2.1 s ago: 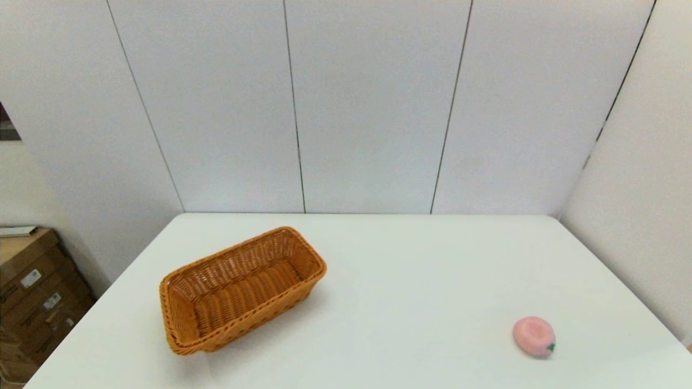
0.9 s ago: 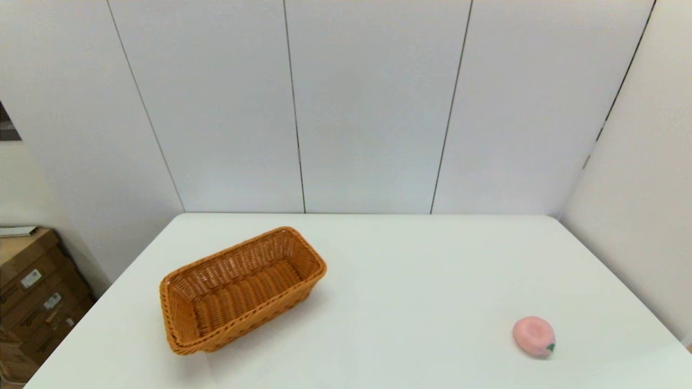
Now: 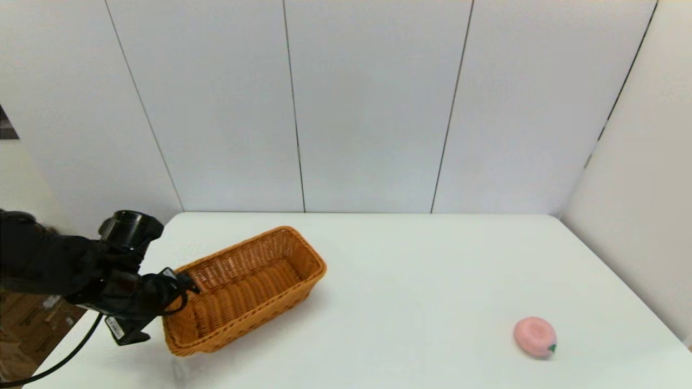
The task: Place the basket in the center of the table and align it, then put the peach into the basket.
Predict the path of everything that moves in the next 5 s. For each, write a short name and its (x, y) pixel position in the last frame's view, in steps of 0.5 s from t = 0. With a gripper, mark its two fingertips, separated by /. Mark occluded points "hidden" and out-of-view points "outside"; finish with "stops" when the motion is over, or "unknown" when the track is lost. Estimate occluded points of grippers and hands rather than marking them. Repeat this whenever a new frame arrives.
brown wicker basket: (242, 290) (242, 290) (249, 291) (283, 280) (336, 275) (358, 284) (381, 293) (391, 303) stops
robot's left gripper: (148, 340)/(195, 296) (173, 336)/(201, 310) (185, 329)/(195, 320) (222, 291)/(232, 282) (270, 277)/(280, 270) (293, 289)/(302, 282) (311, 298)/(320, 291) (317, 304)/(326, 297) (318, 307)/(327, 300) (318, 307)/(327, 300) (309, 311)/(335, 291)

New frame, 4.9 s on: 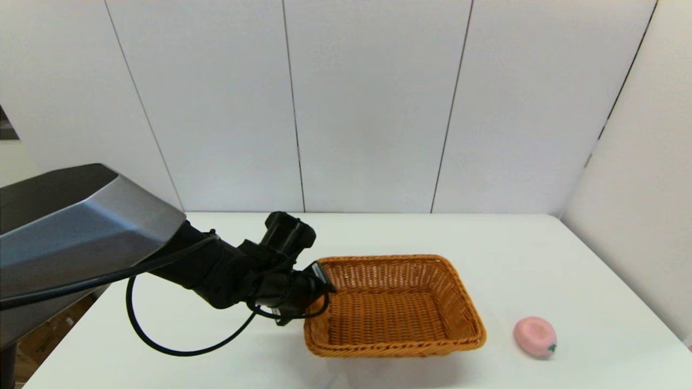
pink peach: (534, 336) (534, 336) (534, 336) (534, 336) (534, 336) (534, 336) (534, 336) (534, 336) (534, 336) (535, 337) (542, 322)
robot's left gripper: (312, 310)/(333, 293) (295, 291)/(326, 265) (232, 209)/(271, 176) outside/(6, 203) outside outside outside stops
robot's right gripper: outside outside outside outside outside outside outside (559, 355)/(616, 346) (514, 338)/(563, 335) (524, 347)/(553, 346) (543, 339)/(545, 339)

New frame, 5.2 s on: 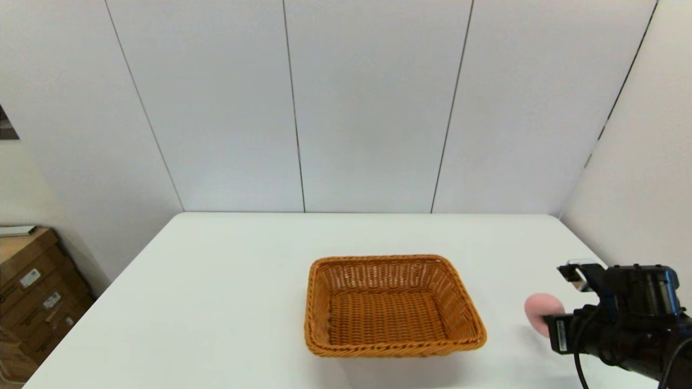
pink peach: (546, 314) (493, 310) (441, 305) (403, 303) (403, 325) stops
robot's right gripper: (550, 322)/(553, 322) (497, 271)/(499, 270) (432, 309)/(434, 307) (405, 307)/(406, 306) (393, 311)/(418, 295) (416, 279)/(457, 259) (573, 279)/(641, 254) outside outside outside outside

